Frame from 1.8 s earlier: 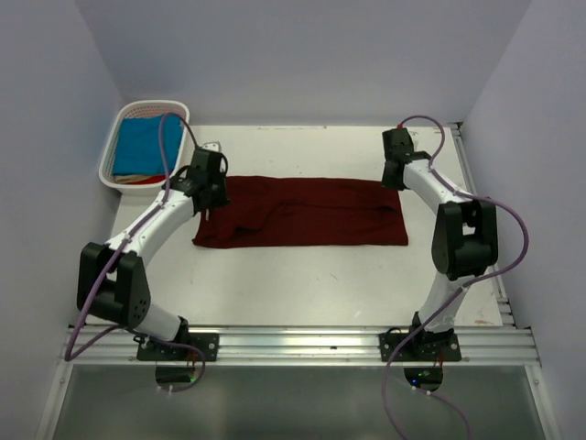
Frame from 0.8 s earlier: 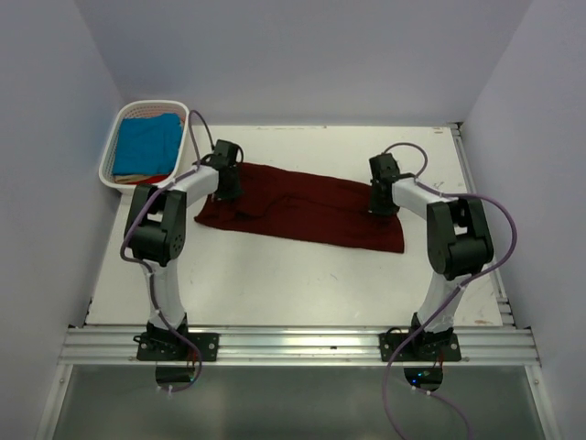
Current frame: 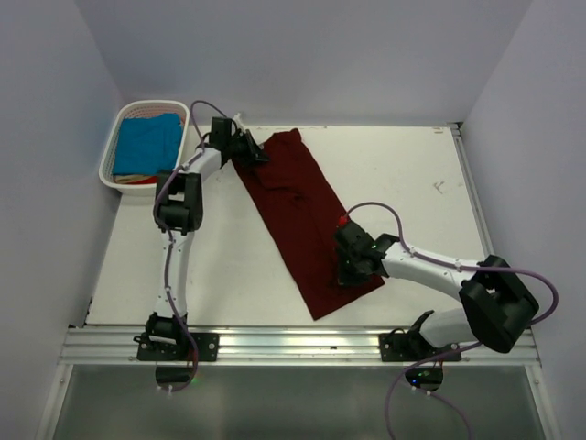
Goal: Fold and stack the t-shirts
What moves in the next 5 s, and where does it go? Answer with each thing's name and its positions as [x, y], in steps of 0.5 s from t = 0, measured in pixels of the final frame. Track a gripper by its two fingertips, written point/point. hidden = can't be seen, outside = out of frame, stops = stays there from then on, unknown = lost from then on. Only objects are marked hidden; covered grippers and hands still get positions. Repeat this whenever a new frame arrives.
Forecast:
robot's left gripper: [270, 159]/[270, 159] [283, 157]/[283, 157] [274, 154]/[275, 153] [249, 161]/[249, 161] [264, 193]/[264, 193] [274, 179]/[274, 179] [261, 182]/[261, 182] [249, 192]/[256, 191] [256, 204]/[262, 204] stops
robot's right gripper: [340, 285]/[340, 285] [320, 310]/[320, 310] [306, 281]/[306, 281] [329, 267]/[329, 267] [332, 275]/[332, 275] [321, 278]/[321, 278] [319, 280]/[319, 280] [307, 285]/[316, 283] [302, 306]/[308, 304] [299, 300]/[301, 299] [299, 300]/[306, 298]

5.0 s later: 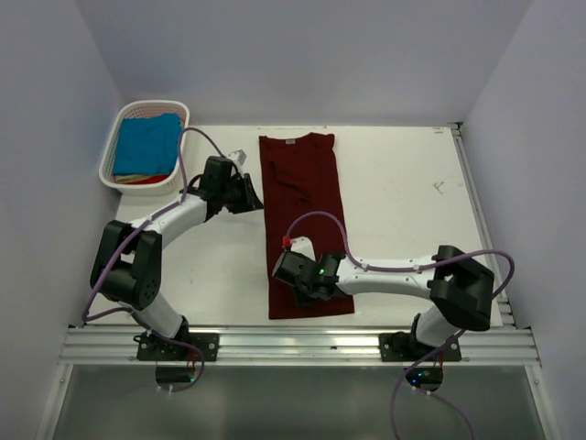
robot's left gripper: [258, 207]/[263, 206] [279, 181]/[284, 180] [280, 163]/[285, 162] [273, 177]/[279, 175] [277, 175]/[286, 173] [282, 176]/[286, 175] [289, 177]/[289, 177] [281, 170]/[293, 166] [282, 179]/[294, 175] [281, 183]/[292, 179] [292, 182]/[292, 182]
robot's right gripper: [299, 299]/[307, 297] [318, 274]/[328, 272] [330, 280]/[339, 279] [333, 281]/[342, 280] [333, 281]/[342, 280] [334, 281]/[341, 281] [336, 284]/[342, 283] [334, 284]/[340, 283] stops

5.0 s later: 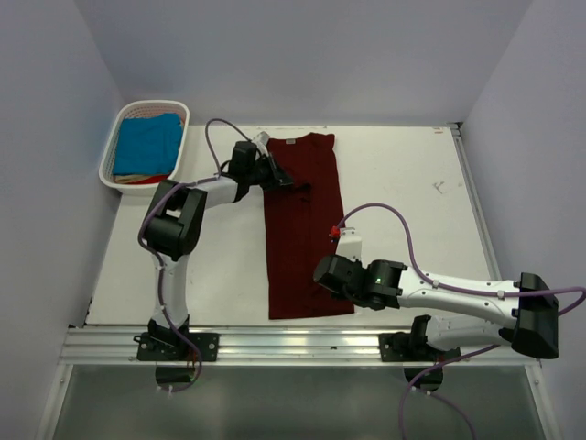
robot's left gripper: [294, 180]/[294, 180] [296, 173]/[296, 173] [282, 179]/[282, 179] [269, 181]/[286, 176] [268, 164]/[280, 160] [269, 156]/[279, 152] [271, 158]/[278, 155] [272, 160]/[277, 157] [274, 161]/[278, 160] [272, 154]/[278, 152] [275, 153]/[275, 153]

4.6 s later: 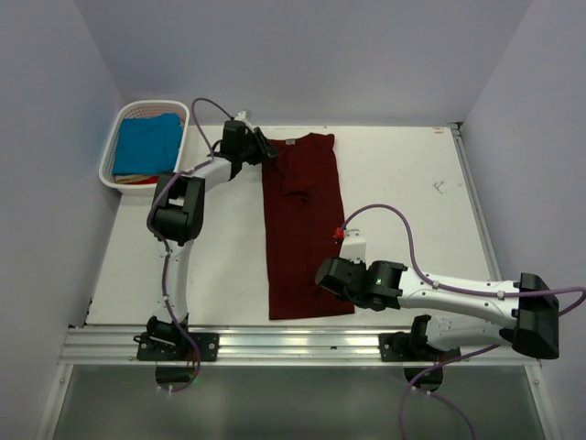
robot's left gripper: [273, 153]/[278, 151] [276, 153]/[276, 153] [272, 155]/[272, 155] [267, 145]/[267, 145] [260, 133]/[271, 129] [250, 155]/[272, 148] [275, 184]/[275, 184] [250, 243]/[260, 243] [252, 286]/[267, 285] [260, 302]/[277, 300] [278, 303]/[283, 302]
robot's right gripper: [340, 285]/[341, 285] [341, 286]/[342, 286] [341, 286]/[342, 286] [341, 286]/[342, 286] [340, 286]/[341, 286] [336, 286]/[341, 285] [342, 282]/[342, 282] [347, 295]/[366, 298] [344, 302]/[358, 305] [343, 306]/[354, 309] [341, 306]/[343, 307]

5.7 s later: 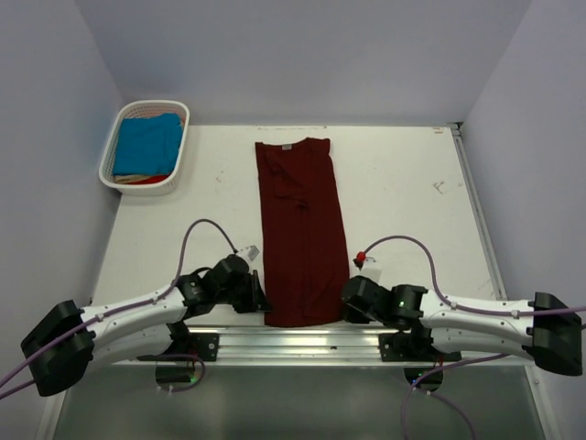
dark red t-shirt: [302, 233] [301, 228] [301, 220] [301, 214] [299, 208] [299, 204] [299, 199] stops
robot's left gripper: [272, 309]/[272, 309] [269, 306]/[269, 306] [290, 272]/[291, 272] [288, 269]/[288, 269] [281, 254]/[281, 254] [279, 245]/[279, 245] [261, 205]/[280, 202] [251, 184]/[275, 181] [251, 228]/[274, 227] [256, 244]/[278, 244] [271, 248]/[284, 248]
robot's right gripper: [342, 313]/[343, 313] [335, 297]/[336, 297] [340, 277]/[341, 277] [344, 269]/[345, 269] [347, 254]/[348, 254] [335, 237]/[336, 237] [316, 194]/[335, 196] [326, 183]/[356, 187] [343, 227]/[355, 228] [338, 246]/[357, 249] [340, 249]/[353, 251]

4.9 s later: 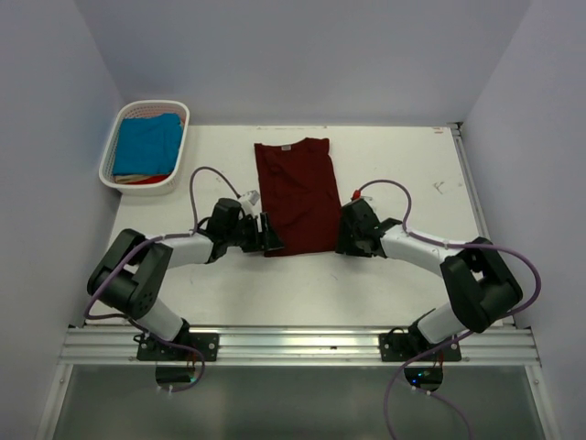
robot's left gripper: [270, 247]/[283, 247] [274, 248]/[287, 248] [274, 247]/[289, 248] [273, 248]/[287, 248] [267, 247]/[285, 247] [267, 248]/[284, 248] [274, 254]/[288, 254] [276, 255]/[289, 254] [277, 255]/[289, 254] [279, 256]/[286, 256] [280, 261]/[280, 261]
robot's right gripper: [339, 249]/[354, 251] [335, 245]/[351, 247] [342, 243]/[361, 245] [345, 235]/[351, 236] [343, 238]/[369, 239] [345, 225]/[365, 230] [346, 231]/[361, 240] [345, 237]/[356, 244] [350, 226]/[358, 232] [349, 234]/[355, 238] [354, 245]/[354, 245]

